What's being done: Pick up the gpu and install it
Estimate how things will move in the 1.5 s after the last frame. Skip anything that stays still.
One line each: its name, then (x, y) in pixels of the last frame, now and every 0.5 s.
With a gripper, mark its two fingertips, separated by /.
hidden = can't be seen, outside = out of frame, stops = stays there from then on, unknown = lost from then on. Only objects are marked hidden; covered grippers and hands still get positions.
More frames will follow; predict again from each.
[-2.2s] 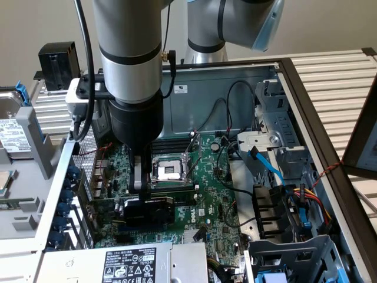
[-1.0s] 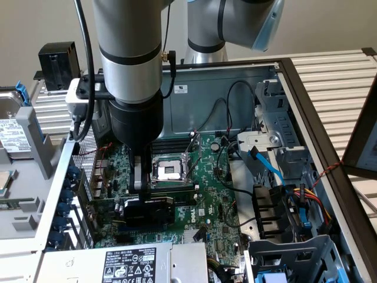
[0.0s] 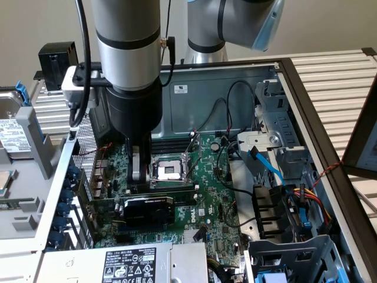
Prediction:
gripper: (153, 199)/(153, 199) (151, 195)/(151, 195) (147, 193)/(147, 193) (146, 193)/(146, 193)

